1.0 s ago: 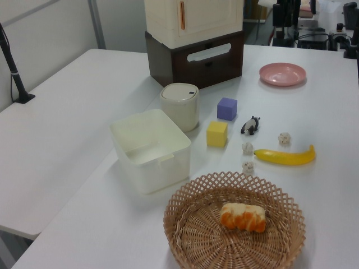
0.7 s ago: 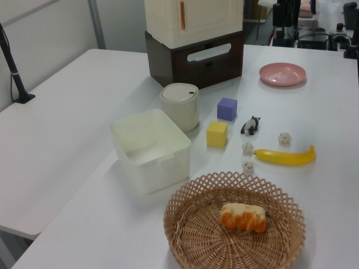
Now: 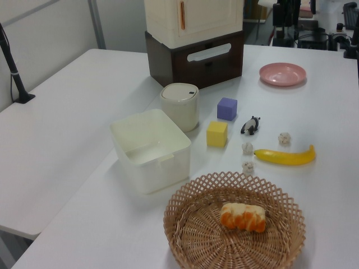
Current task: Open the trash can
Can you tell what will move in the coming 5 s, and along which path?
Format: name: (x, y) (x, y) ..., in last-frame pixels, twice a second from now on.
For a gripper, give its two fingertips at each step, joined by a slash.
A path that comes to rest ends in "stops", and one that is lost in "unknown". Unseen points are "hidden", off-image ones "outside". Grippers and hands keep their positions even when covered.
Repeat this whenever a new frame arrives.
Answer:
gripper: (289, 27)/(281, 38) (289, 27)/(281, 38) (289, 27)/(281, 38) (289, 28)/(281, 39) (287, 29)/(280, 40) (278, 36)/(271, 48) (274, 38)/(268, 50) (269, 44)/(265, 55) (267, 53)/(266, 55) (251, 57)/(251, 57) (214, 68)/(214, 68)

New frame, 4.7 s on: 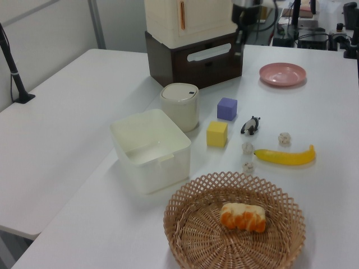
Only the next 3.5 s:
gripper: (236, 61)/(236, 61) (201, 74)/(201, 74) (185, 85)/(185, 86) (184, 91)/(184, 91) (188, 77)/(188, 77) (224, 58)/(224, 58) (254, 51)/(253, 52) (260, 46)/(253, 55)

